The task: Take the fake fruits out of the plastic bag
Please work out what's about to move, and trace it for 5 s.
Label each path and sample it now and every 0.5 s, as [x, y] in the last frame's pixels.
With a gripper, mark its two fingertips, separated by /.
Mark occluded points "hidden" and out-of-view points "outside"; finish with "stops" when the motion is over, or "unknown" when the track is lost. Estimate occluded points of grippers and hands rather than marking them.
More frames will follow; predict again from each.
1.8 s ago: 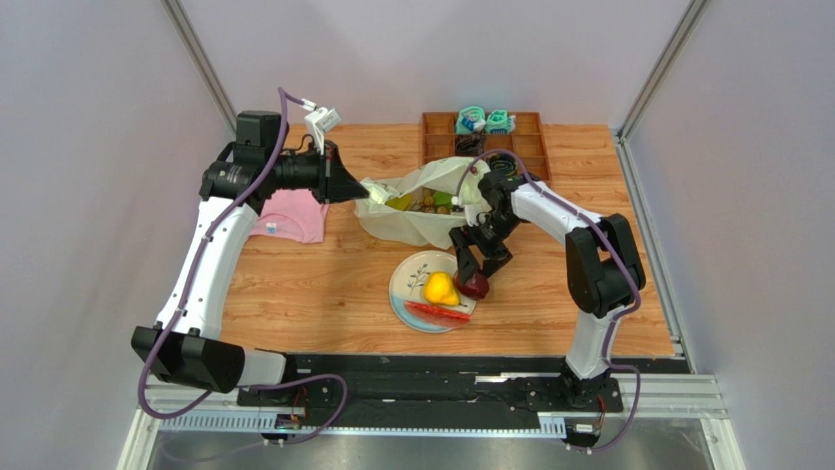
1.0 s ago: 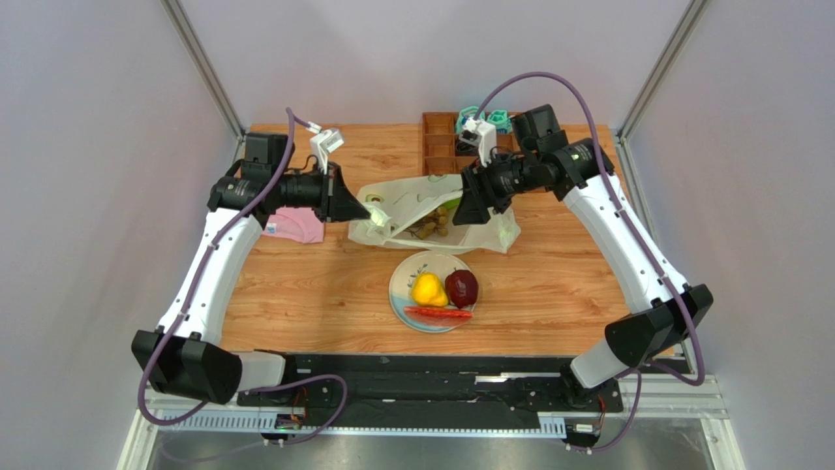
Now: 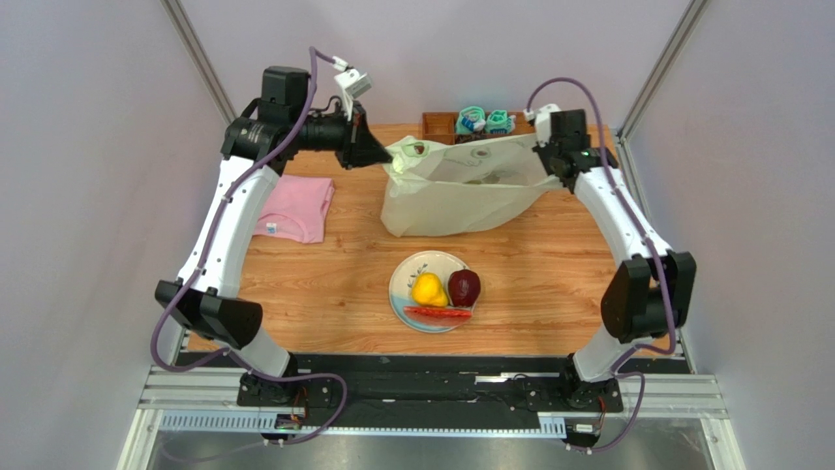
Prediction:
pale green plastic bag: [465, 184] [508, 250] [517, 252] [519, 255] [517, 257] [517, 255] [513, 249] [509, 245] [506, 241] [503, 236] [503, 231]
yellow lemon: hidden [493, 235] [491, 241] hidden hidden hidden [483, 234] [480, 233] [476, 232] stops
brown longan bunch: hidden [517, 259] [509, 262] [515, 268] [516, 269] [516, 269] [510, 260] hidden hidden [506, 242] hidden
yellow-green mango: hidden [509, 245] [504, 248] hidden [510, 252] hidden [510, 245] [504, 242] [497, 239] [491, 232] hidden
robot's left gripper: [392, 159]/[392, 159] [417, 199]/[417, 199] [427, 218]/[427, 218] [434, 234]/[434, 234] [436, 235]/[436, 235] [437, 218]/[437, 218] [438, 221]/[438, 221] [442, 232]/[442, 232] [448, 233]/[448, 233] [457, 208]/[457, 208] [455, 205]/[455, 205]
robot's right gripper: [560, 171]/[563, 169] [525, 255]/[533, 244] [528, 261]/[537, 247] [512, 278]/[524, 256] [488, 241]/[496, 232] [482, 260]/[482, 260] [485, 242]/[488, 241] [486, 246]/[521, 240] [488, 248]/[515, 246] [492, 232]/[500, 230] [491, 247]/[506, 240]

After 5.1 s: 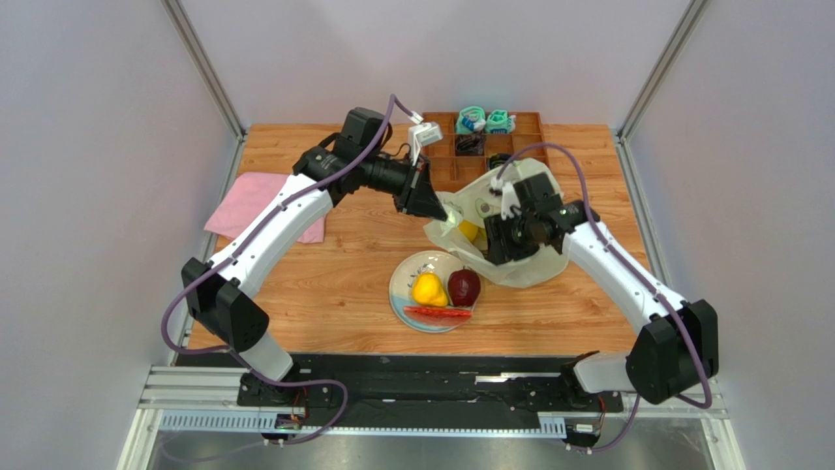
pale green plastic bag: [504, 230] [504, 231] [504, 228] [497, 223] [493, 214] [496, 216] [482, 225] [471, 227] [472, 223] [530, 246] [553, 257]
yellow lemon: [471, 231] [471, 234] [472, 230] [470, 224] hidden [454, 222] hidden hidden hidden [519, 255] [517, 255]
green starfruit: hidden hidden hidden hidden hidden hidden [511, 234] hidden [484, 212] [547, 245] hidden
brown longan bunch: hidden [496, 253] [495, 246] hidden [488, 226] [486, 232] hidden [467, 232] [467, 231] [521, 253] [539, 264]
yellow-green mango: hidden hidden [493, 235] [487, 227] [476, 219] hidden hidden hidden [449, 219] hidden hidden
robot's left gripper: [448, 217]/[448, 217] [444, 224]/[444, 224] [446, 225]/[446, 225] [446, 226]/[446, 226] [450, 219]/[450, 219] [436, 230]/[436, 230] [421, 252]/[421, 252] [427, 245]/[427, 245] [433, 247]/[433, 247] [473, 231]/[473, 231] [466, 262]/[466, 262]
robot's right gripper: [490, 264]/[507, 257] [492, 275]/[515, 269] [475, 241]/[503, 235] [476, 229]/[505, 225] [480, 216]/[485, 215] [499, 267]/[505, 264] [458, 243]/[468, 237] [436, 227]/[454, 224] [436, 218]/[456, 218] [581, 217]/[604, 230] [515, 279]/[535, 283]

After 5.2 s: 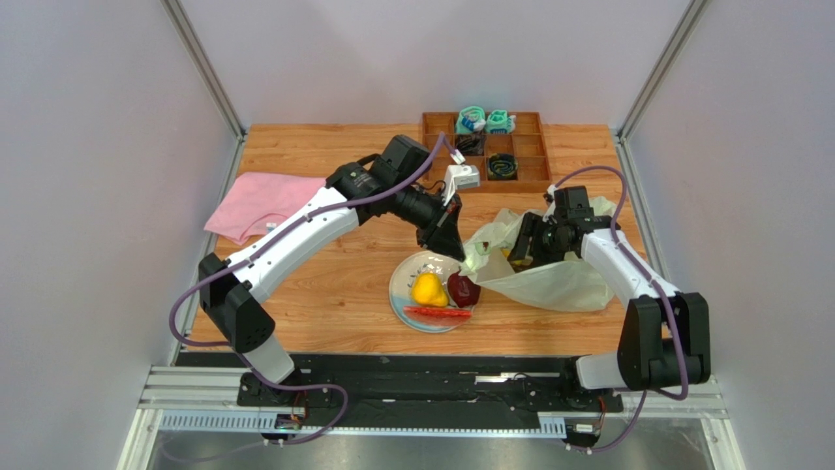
pale green plastic bag: [548, 257] [554, 251] [550, 253] [545, 258] [546, 256] [542, 249] [539, 240] [537, 237] [539, 233] [543, 230] [543, 227]
brown longan bunch: [532, 264] hidden hidden hidden hidden hidden hidden [549, 256] hidden hidden hidden
robot's left gripper: [465, 259]/[465, 259] [461, 260]/[461, 260] [471, 240]/[471, 240] [465, 257]/[465, 257] [475, 253]/[475, 253] [475, 262]/[475, 262] [478, 256]/[478, 256] [467, 224]/[467, 224] [460, 208]/[460, 208] [452, 195]/[452, 195] [443, 191]/[443, 191]
robot's right gripper: [511, 259]/[532, 265] [505, 246]/[530, 248] [501, 279]/[522, 278] [506, 294]/[530, 299] [503, 261]/[534, 269] [507, 244]/[540, 255] [506, 241]/[526, 246] [507, 246]/[527, 238] [437, 284]/[440, 257] [428, 261]/[433, 238] [422, 259]/[427, 238]

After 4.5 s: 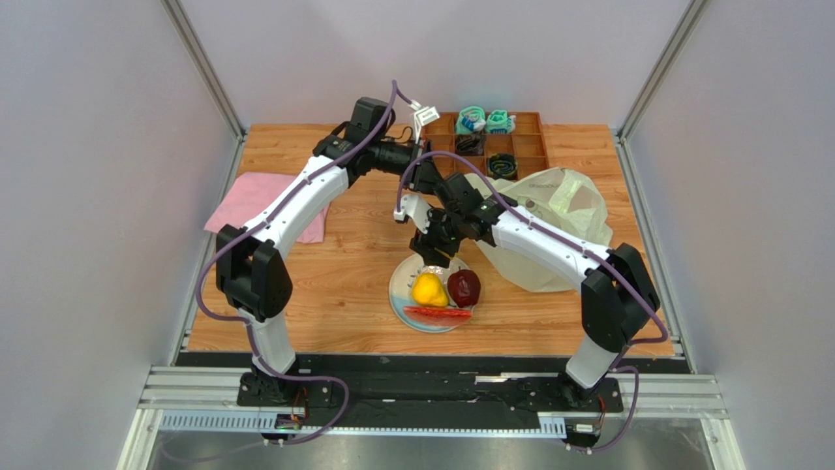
pale green plastic bag: [543, 230] [543, 227] [537, 225] [529, 225] [531, 230] [531, 238] [528, 246] [528, 249] [537, 218] [544, 196] [537, 247]
brown longan bunch: hidden hidden hidden hidden hidden [527, 251] hidden [514, 265] hidden hidden hidden
robot's left gripper: [452, 195]/[452, 195] [443, 191]/[443, 191] [441, 168]/[441, 168] [442, 174]/[442, 174] [443, 181]/[443, 181] [451, 203]/[451, 203] [447, 245]/[447, 245] [436, 263]/[436, 263] [454, 152]/[454, 152] [458, 171]/[458, 171] [461, 261]/[461, 261]
robot's right gripper: [428, 261]/[433, 238] [422, 259]/[427, 238] [434, 263]/[440, 241] [434, 279]/[444, 250] [450, 260]/[463, 222] [512, 237]/[517, 231] [543, 310]/[545, 304] [537, 281]/[546, 269] [597, 187]/[612, 179] [611, 236]/[627, 229] [577, 285]/[594, 273]

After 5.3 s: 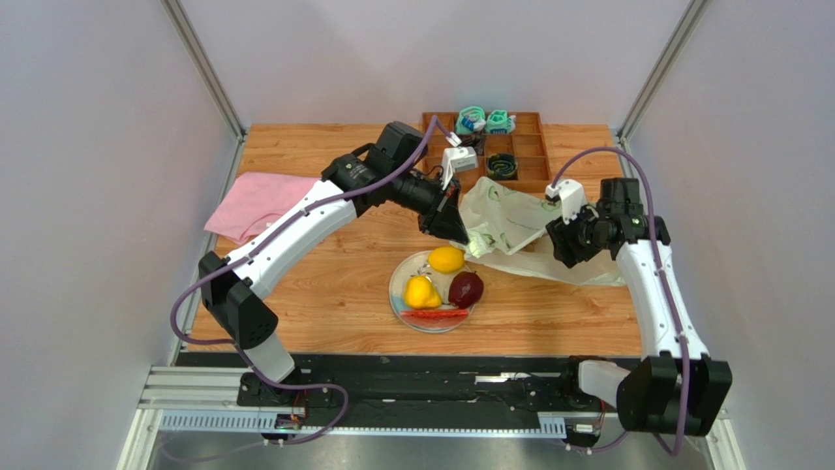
pale green plastic bag: [543, 238] [536, 242] [534, 241] [535, 231] [541, 221] [534, 233] [528, 229] [520, 222] [513, 214] stops
brown longan bunch: hidden [527, 243] [507, 235] [513, 229] [513, 228] [515, 233] [516, 232] [508, 228] [496, 220] [511, 223] [509, 226]
robot's left gripper: [468, 240]/[468, 240] [460, 212]/[460, 212] [463, 216]/[463, 216] [460, 217]/[460, 217] [463, 208]/[463, 208] [463, 209]/[463, 209] [460, 203]/[460, 203] [457, 195]/[457, 195] [457, 197]/[457, 197] [454, 182]/[454, 182] [451, 189]/[451, 189]
robot's right gripper: [558, 256]/[573, 243] [542, 257]/[547, 250] [543, 229]/[544, 227] [567, 181]/[568, 180] [534, 217]/[537, 212] [531, 238]/[533, 225] [512, 215]/[513, 193] [496, 222]/[492, 198] [489, 202]/[488, 196] [507, 202]/[507, 195] [528, 216]/[530, 194]

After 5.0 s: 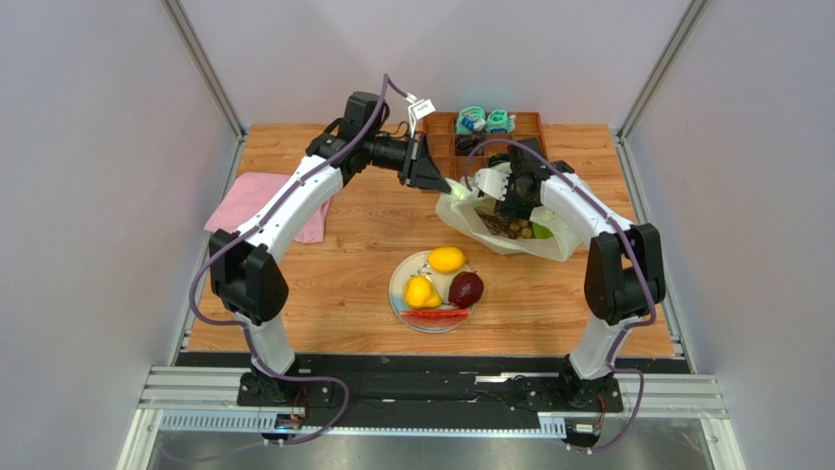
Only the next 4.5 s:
pale green plastic bag: [513, 215] [510, 213] [516, 213] [522, 214] [512, 227] [497, 246] [503, 249] [508, 250] [506, 247] [506, 241]
green starfruit: [540, 230] [544, 225] [538, 213] [531, 201] [511, 239] [499, 268] [501, 269] hidden hidden hidden
brown longan bunch: [509, 226] [510, 225] [506, 223] [502, 222] [494, 221] hidden [486, 247] hidden hidden [488, 232]
robot's left gripper: [451, 189]/[451, 189] [450, 189]/[450, 189] [450, 193]/[450, 193] [450, 190]/[450, 190] [450, 174]/[450, 174] [448, 170]/[448, 170] [447, 182]/[447, 182] [449, 190]/[449, 190] [446, 198]/[446, 198] [444, 198]/[444, 198]
robot's right gripper: [528, 213]/[531, 192] [544, 225]/[553, 206] [545, 236]/[548, 232] [549, 217]/[552, 213] [509, 249]/[510, 244] [484, 262]/[485, 256] [534, 289]/[536, 284] [525, 280]/[526, 253] [526, 277]/[508, 243] [541, 254]/[522, 215]

